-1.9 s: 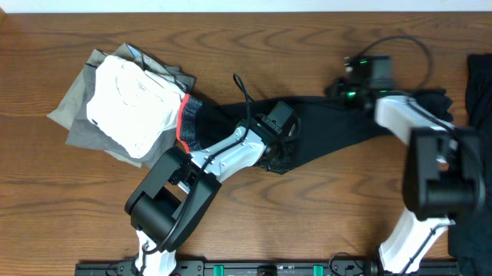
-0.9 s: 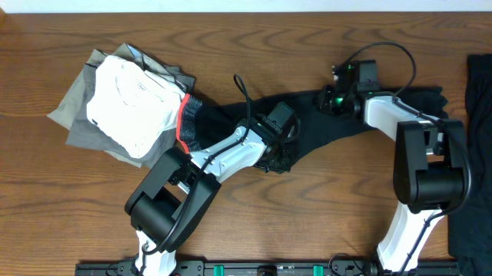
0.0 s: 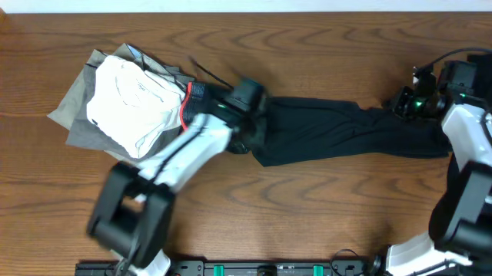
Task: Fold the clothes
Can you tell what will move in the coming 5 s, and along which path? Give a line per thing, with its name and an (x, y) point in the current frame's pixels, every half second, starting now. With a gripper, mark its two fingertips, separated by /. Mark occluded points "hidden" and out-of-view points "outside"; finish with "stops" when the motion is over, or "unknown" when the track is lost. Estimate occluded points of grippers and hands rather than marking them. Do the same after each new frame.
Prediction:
black leggings with red-trimmed waistband: (309, 130) (312, 131) (315, 131) (317, 130) (320, 130) (320, 130) (320, 130) (320, 130) (319, 130) (314, 130) (310, 131)
robot's left gripper: (255, 135)/(261, 135) (231, 122)/(237, 122) (227, 133)/(230, 134) (221, 137)/(223, 138) (185, 127)/(198, 123) (190, 130)/(213, 113) (196, 121)/(210, 103) (199, 122)/(214, 106) (210, 115)/(211, 114) (193, 115)/(194, 114) (172, 140)/(187, 132)
robot's right gripper: (383, 104)/(385, 105) (366, 136)/(368, 137) (396, 144)/(396, 144) (413, 143)/(414, 144) (409, 116)/(421, 126) (388, 112)/(402, 120) stops

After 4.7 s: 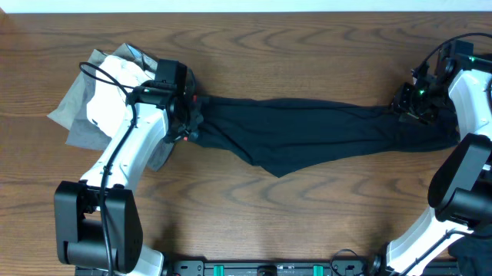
robot's left gripper: (188, 127)/(190, 126) (174, 138)/(178, 136) (198, 120)/(198, 120) (181, 142)/(182, 142) (178, 123)/(186, 122) (198, 137)/(200, 137) (187, 118)/(192, 118) (179, 115)/(186, 114) stops
robot's right gripper: (385, 111)/(399, 118) (385, 111)/(399, 119) (383, 118)/(396, 125) (379, 131)/(384, 134) (384, 131)/(386, 132) (395, 136)/(397, 138) (403, 118)/(416, 129) (442, 144)/(447, 149) outside (487, 135)/(488, 139) (456, 124)/(458, 127)

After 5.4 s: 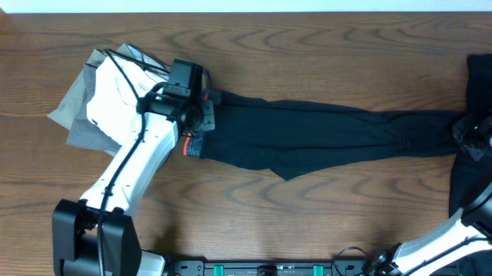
black leggings with red-trimmed waistband: (313, 134) (313, 134) (313, 134) (313, 134) (313, 134) (313, 134) (313, 134) (313, 134) (320, 130) (305, 128) (290, 130)
robot's left gripper: (199, 118)/(207, 118) (202, 119)/(210, 119) (202, 118)/(210, 118) (202, 118)/(210, 118) (202, 118)/(210, 118) (202, 118)/(210, 118) (202, 118)/(210, 118) (202, 118)/(210, 117) (199, 119)/(207, 119) (187, 104)/(196, 104) (160, 110)/(170, 109)
robot's right gripper: (458, 135)/(460, 137) (474, 125)/(482, 136) (465, 116)/(480, 129) (465, 126)/(477, 135) (460, 122)/(475, 138) (465, 134)/(465, 134) (452, 116)/(471, 130) (454, 126)/(461, 131) (468, 108)/(468, 108) (395, 89)/(395, 89) (279, 109)/(280, 109)

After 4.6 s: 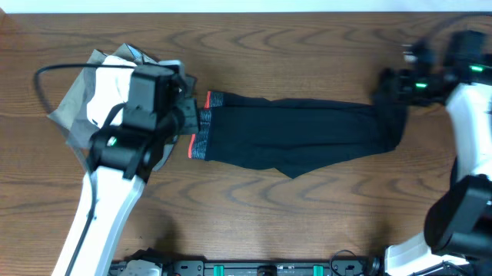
black leggings with red-trimmed waistband: (298, 129) (288, 130) (279, 132) (289, 132) (302, 132) (308, 133) (313, 134) (317, 134) (316, 134) (316, 134) (320, 135)
robot's left gripper: (179, 104)/(189, 103) (159, 110)/(169, 109) (161, 116)/(175, 115) (188, 129)/(204, 125) (191, 130)/(215, 121) (220, 129)/(241, 120) (244, 119)/(262, 111) (253, 125)/(265, 119) (243, 134)/(262, 128) (234, 131)/(250, 125) (265, 143)/(271, 140)
robot's right gripper: (369, 89)/(369, 89) (261, 117)/(268, 115) (292, 108)/(300, 108) (326, 126)/(326, 126) (361, 131)/(362, 131) (362, 131)/(364, 131) (358, 130)/(360, 130) stops

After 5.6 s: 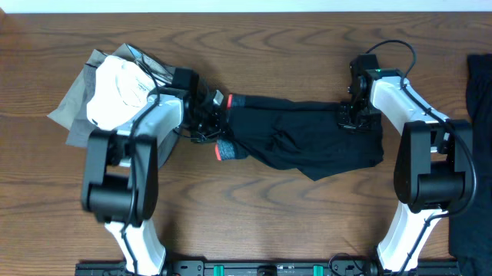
black leggings with red-trimmed waistband: (304, 133) (282, 137) (267, 136) (282, 141) (287, 143) (287, 143) (289, 143) (294, 143) (294, 144) (292, 145) (284, 148)
robot's left gripper: (230, 135)/(231, 135) (206, 131)/(207, 131) (238, 116)/(240, 116) (284, 137)/(299, 141) (274, 121)/(300, 130) (231, 117)/(257, 121) (233, 116)/(259, 120) (233, 116)/(259, 120) (247, 143)/(270, 147) (258, 158)/(260, 158) (242, 163)/(252, 164)
robot's right gripper: (349, 130)/(352, 131) (352, 124)/(356, 125) (378, 108)/(383, 110) (377, 109)/(381, 111) (350, 109)/(356, 111) (308, 131)/(325, 133) (307, 131)/(307, 131) (332, 135)/(332, 135) (322, 142)/(338, 147) (320, 152)/(321, 153) (336, 154)/(337, 155)

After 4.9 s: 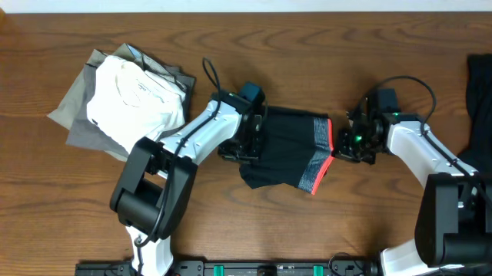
black leggings with red-trimmed waistband: (285, 148) (281, 150) (281, 150) (281, 151) (284, 153) (290, 156) (243, 122) (172, 100) (143, 101) stops
robot's left gripper: (247, 163)/(250, 163) (226, 161)/(245, 162) (217, 129)/(246, 126) (226, 139)/(255, 135) (257, 143)/(281, 136) (283, 159)/(285, 159) (246, 123)/(248, 122) (143, 94)/(145, 93) (90, 123)/(116, 102) (114, 97)/(140, 92) (120, 135)/(171, 145)
robot's right gripper: (334, 154)/(334, 154) (332, 140)/(343, 144) (308, 143)/(308, 143) (309, 149)/(309, 149) (309, 149)/(309, 149) (309, 149)/(309, 149) (325, 134)/(325, 134) (330, 130)/(330, 130) (330, 136)/(330, 136) (329, 130)/(333, 130) (332, 133)/(371, 117)

